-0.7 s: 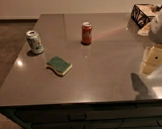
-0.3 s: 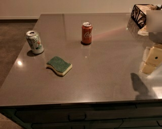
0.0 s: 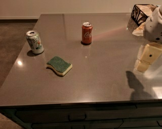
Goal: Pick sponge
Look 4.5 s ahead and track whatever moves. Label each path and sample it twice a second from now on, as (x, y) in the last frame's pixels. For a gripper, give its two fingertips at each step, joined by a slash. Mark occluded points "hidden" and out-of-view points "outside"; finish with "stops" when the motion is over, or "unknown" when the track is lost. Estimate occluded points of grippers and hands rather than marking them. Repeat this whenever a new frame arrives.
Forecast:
green and yellow sponge: (59, 66) (59, 66) (59, 66) (59, 66) (59, 66) (59, 66) (59, 66) (60, 62) (61, 58) (62, 55)
robot gripper: (138, 73)/(133, 33) (116, 75)/(114, 37) (97, 78)/(97, 41) (80, 81)/(80, 45) (70, 81)/(71, 49) (64, 81)/(67, 53) (58, 80)/(62, 57) (60, 74)/(64, 55) (61, 67)/(65, 52) (62, 63)/(66, 50)

